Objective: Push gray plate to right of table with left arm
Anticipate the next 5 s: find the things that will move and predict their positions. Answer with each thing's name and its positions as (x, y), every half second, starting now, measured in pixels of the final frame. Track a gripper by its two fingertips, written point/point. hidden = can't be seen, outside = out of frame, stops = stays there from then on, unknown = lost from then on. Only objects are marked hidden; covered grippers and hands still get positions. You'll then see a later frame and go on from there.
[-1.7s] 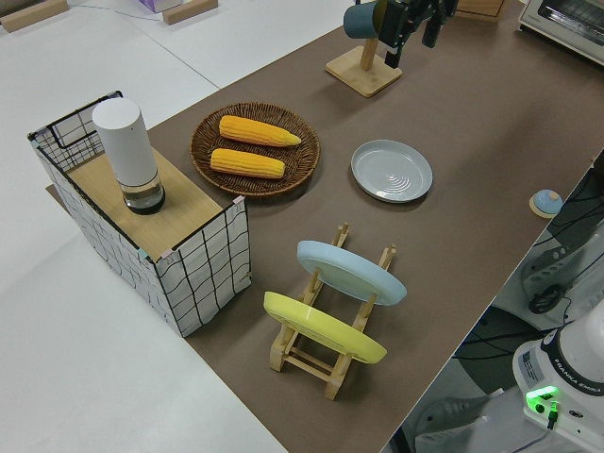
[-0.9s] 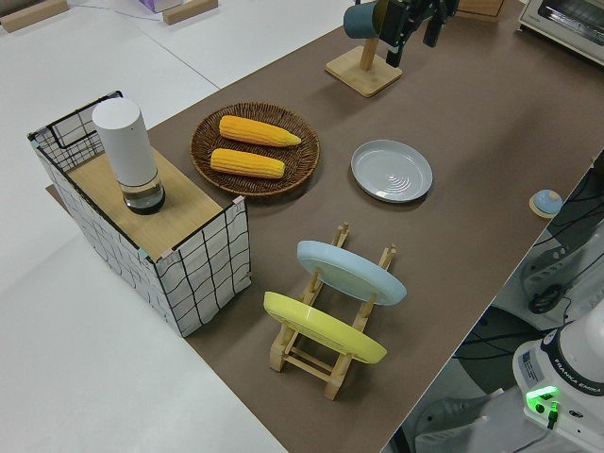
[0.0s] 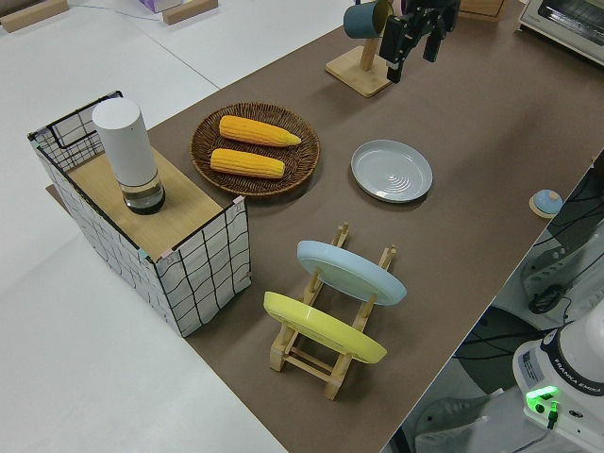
black robot gripper: (393, 80)/(428, 59) (387, 101)/(422, 80) (381, 123)/(415, 101) (376, 142)/(409, 120) (373, 157)/(404, 134) (370, 173)/(399, 150) (368, 190)/(396, 167) (364, 199)/(390, 177) (362, 202)/(388, 180) (361, 205)/(386, 182) (363, 202)/(379, 186)

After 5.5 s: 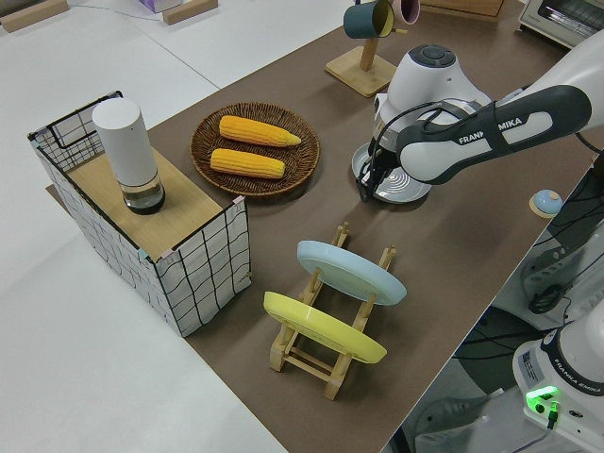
gray plate: (392, 172) (392, 172) (398, 166) (407, 158) (417, 151) (430, 142) (444, 133) (459, 123) (472, 115) (484, 107) (496, 99)
black robot gripper: (364, 199)/(374, 190) (366, 200)/(372, 193) (375, 192)/(380, 186) (387, 184)/(392, 178) (399, 175)/(403, 169) (411, 165)/(415, 159) (428, 155)/(432, 149) (444, 145)/(448, 140) (459, 136)/(463, 131) (472, 129)/(476, 123) (485, 121)/(489, 115)

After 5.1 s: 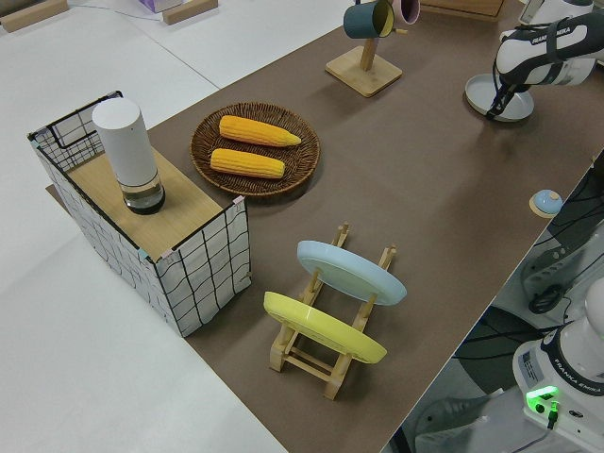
black robot gripper: (489, 119)/(493, 113) (488, 118)/(497, 109) (488, 118)/(501, 104) (482, 118)/(496, 101) (475, 117)/(491, 97) (466, 115)/(484, 94) (452, 108)/(471, 89) (434, 108)/(457, 88) (413, 110)/(442, 89) (394, 111)/(427, 89) (386, 103)/(422, 81)

